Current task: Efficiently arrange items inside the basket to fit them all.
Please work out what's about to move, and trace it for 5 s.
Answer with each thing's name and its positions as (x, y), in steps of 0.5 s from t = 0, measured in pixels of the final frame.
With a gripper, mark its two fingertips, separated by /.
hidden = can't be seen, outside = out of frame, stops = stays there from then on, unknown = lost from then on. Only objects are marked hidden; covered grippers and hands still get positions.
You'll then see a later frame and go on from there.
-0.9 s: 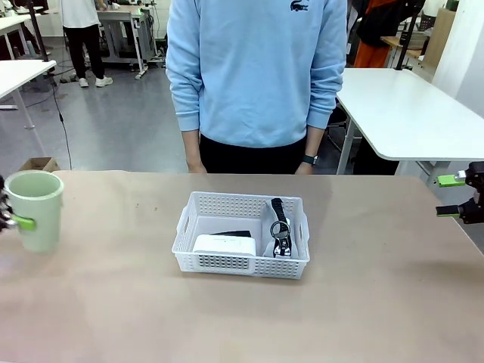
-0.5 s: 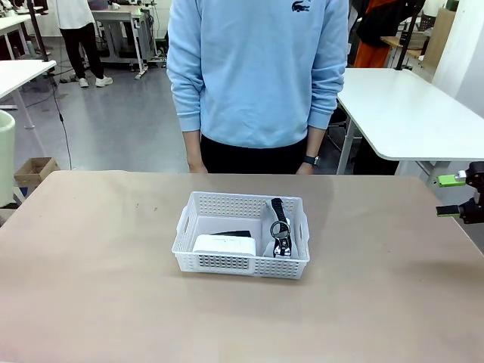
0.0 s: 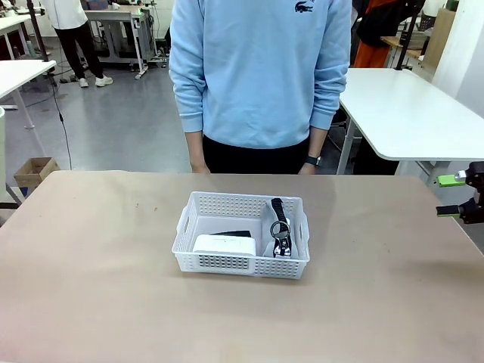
light green cup: (1, 154) (22, 156) (127, 167) (200, 177) (200, 175) (210, 184) (223, 198) (227, 209) (228, 208) (229, 217) (229, 218)
robot's left gripper: outside/(1, 143) outside/(10, 146) (120, 183)/(126, 162) (208, 199)/(209, 172) (208, 196)/(210, 169) (213, 201)/(214, 175) (231, 214)/(230, 190) (231, 225)/(230, 202) stops

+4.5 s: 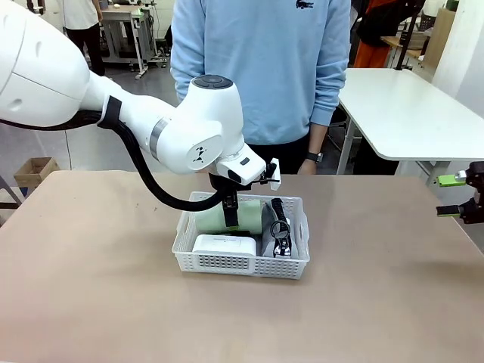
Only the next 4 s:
robot's left gripper: (233, 225)/(232, 199) (232, 225)/(232, 198) (233, 222)/(232, 195) (225, 202)/(219, 174) (225, 202)/(219, 174) (224, 201)/(216, 174) (201, 179)/(194, 163) (59, 162)/(69, 169) (10, 187)/(29, 201)

